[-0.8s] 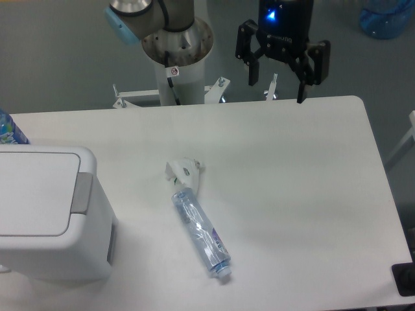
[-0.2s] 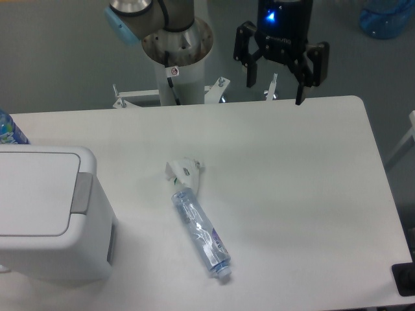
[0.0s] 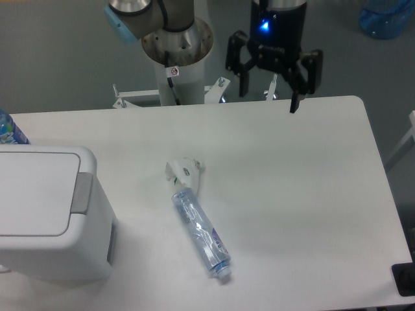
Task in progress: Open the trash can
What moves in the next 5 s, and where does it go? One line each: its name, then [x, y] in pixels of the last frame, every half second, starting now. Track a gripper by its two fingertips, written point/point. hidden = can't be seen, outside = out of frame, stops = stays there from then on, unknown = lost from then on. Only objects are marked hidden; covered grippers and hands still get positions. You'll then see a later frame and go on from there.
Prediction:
gripper: [296, 107]/[249, 92] [245, 142]/[194, 133] [191, 169]/[137, 165] [152, 182]/[99, 176] [145, 190]/[92, 186] [143, 195]/[90, 190] [140, 200]/[88, 195] [140, 201]/[88, 196] [140, 202]/[88, 197] [138, 202]/[87, 197] [160, 196]/[105, 188]

